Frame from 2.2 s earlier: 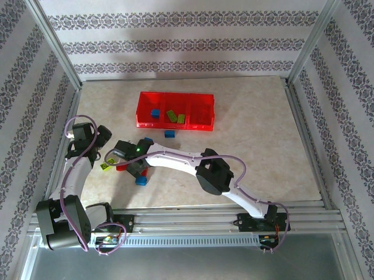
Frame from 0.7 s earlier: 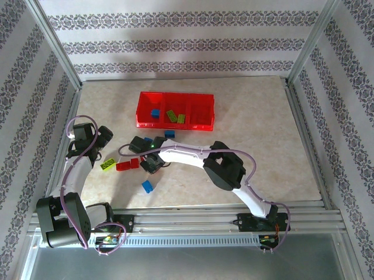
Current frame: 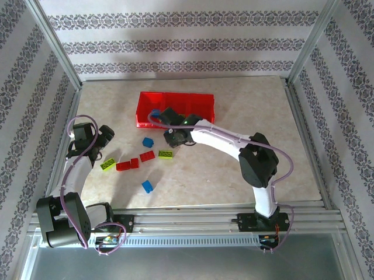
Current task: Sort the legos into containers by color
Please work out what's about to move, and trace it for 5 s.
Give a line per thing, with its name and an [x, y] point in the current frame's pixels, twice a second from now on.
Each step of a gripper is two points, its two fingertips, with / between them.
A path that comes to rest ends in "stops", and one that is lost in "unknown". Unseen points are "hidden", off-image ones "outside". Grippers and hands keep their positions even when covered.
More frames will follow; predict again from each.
long red lego brick: [147, 156] [147, 156] [147, 156] [147, 156] [147, 156] [147, 156] [147, 156] [147, 156] [147, 157] [153, 163] [163, 170]
robot's left gripper: [94, 147]/[108, 132] [95, 147]/[109, 132] [95, 147]/[109, 132] [95, 147]/[109, 132] [95, 148]/[109, 133] [96, 156]/[110, 141] [96, 159]/[110, 144] stops
robot's right gripper: [173, 140]/[177, 138] [193, 111]/[198, 111] [195, 105]/[201, 105] [195, 106]/[204, 105] [183, 112]/[203, 108] [154, 134]/[173, 125] [147, 142]/[165, 133] [144, 147]/[159, 135] [144, 150]/[158, 137] [149, 156]/[163, 142] [164, 169]/[178, 154]

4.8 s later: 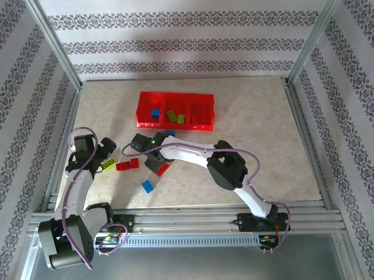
long red lego brick: [162, 170] [165, 171] [168, 172] [172, 169] [175, 167] [181, 154] hidden hidden hidden hidden [200, 111]
robot's left gripper: [96, 160]/[110, 145] [96, 160]/[110, 145] [96, 160]/[109, 145] [96, 160]/[109, 145] [95, 159]/[109, 144] [100, 158]/[113, 143] [109, 155]/[124, 142] [114, 150]/[130, 138] [114, 149]/[130, 138] [112, 150]/[129, 138] [108, 153]/[125, 142]
robot's right gripper: [158, 165]/[172, 150] [160, 169]/[176, 156] [160, 173]/[177, 162] [167, 176]/[179, 169] [171, 173]/[175, 171] [178, 153]/[183, 151] [199, 128]/[204, 127] [198, 107]/[203, 107] [196, 105]/[201, 105] [196, 106]/[205, 105] [195, 111]/[212, 109]

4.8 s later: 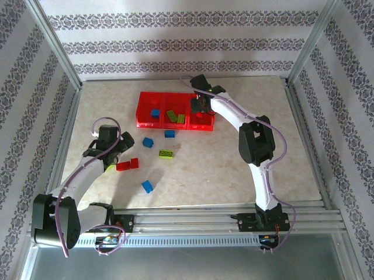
lime green lego brick: [110, 165] [110, 166] hidden hidden hidden hidden hidden [110, 151] [111, 150] [114, 151] [132, 130]
robot's left gripper: [110, 150]/[127, 139] [104, 160]/[121, 147] [108, 172]/[123, 157] [109, 172]/[123, 157] [108, 171]/[121, 160] [108, 171]/[121, 161] [104, 150]/[117, 140] [104, 146]/[115, 137] [107, 149]/[116, 141] [111, 149]/[115, 145] [131, 126]/[136, 123]
robot's right gripper: [196, 108]/[207, 107] [192, 112]/[212, 109] [192, 115]/[212, 113] [192, 116]/[212, 113] [193, 115]/[213, 113] [189, 117]/[210, 114] [187, 119]/[208, 116] [187, 119]/[208, 116] [188, 119]/[209, 116] [188, 119]/[209, 116] [196, 121]/[218, 119]

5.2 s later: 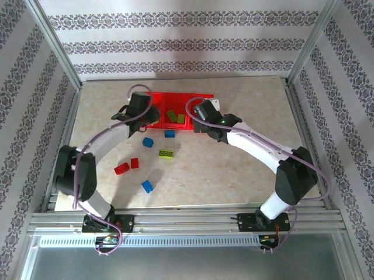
robot's left gripper: [150, 116]/[156, 113] [171, 104]/[177, 103] [171, 105]/[181, 105] [160, 112]/[174, 111] [143, 141]/[160, 139] [141, 147]/[157, 145] [141, 143]/[154, 142] [143, 142]/[151, 140] [142, 134]/[150, 132] [147, 111]/[156, 109] [149, 108]/[157, 107]
robot's right gripper: [200, 122]/[222, 120] [208, 121]/[230, 121] [210, 121]/[232, 121] [212, 121]/[235, 122] stops

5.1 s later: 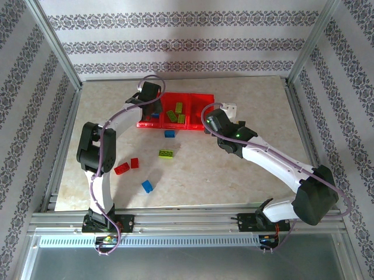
lime green lego brick: [165, 154] [165, 154] [165, 154] [165, 154] [166, 154] [167, 155] [167, 155] [167, 156] hidden hidden [172, 113]
robot's left gripper: [148, 108]/[157, 106] [144, 109]/[157, 106] [136, 109]/[155, 104] [121, 123]/[140, 115] [107, 136]/[125, 126] [107, 139]/[124, 128] stops
robot's right gripper: [213, 121]/[235, 124] [212, 122]/[235, 124] [210, 123]/[232, 125] [184, 135]/[203, 131] [164, 148]/[179, 141] [163, 153]/[176, 145] [159, 156]/[171, 147] [161, 160]/[169, 153] [164, 157]/[168, 153] [170, 122]/[174, 120] [171, 108]/[176, 106]

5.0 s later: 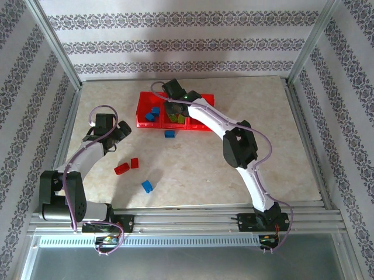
small red lego brick: [134, 163] [134, 163] [134, 163] [134, 163] [134, 163] [137, 162] [139, 160] stops
robot's left gripper: [109, 141]/[125, 129] [109, 143]/[125, 131] [108, 149]/[125, 137] [107, 172]/[122, 159] [111, 179]/[125, 167] [114, 174]/[128, 164] [116, 174]/[129, 166] [119, 168]/[130, 162] [140, 133]/[151, 129] [176, 101]/[187, 100] [191, 100]/[202, 101]
robot's right gripper: [171, 108]/[176, 106] [169, 108]/[178, 105] [171, 111]/[184, 107] [177, 111]/[197, 107] [184, 111]/[205, 109] [188, 111]/[209, 110] [188, 111]/[209, 110] [188, 113]/[210, 111] [201, 115]/[223, 116] [220, 116]/[242, 122] [219, 116]/[242, 122]

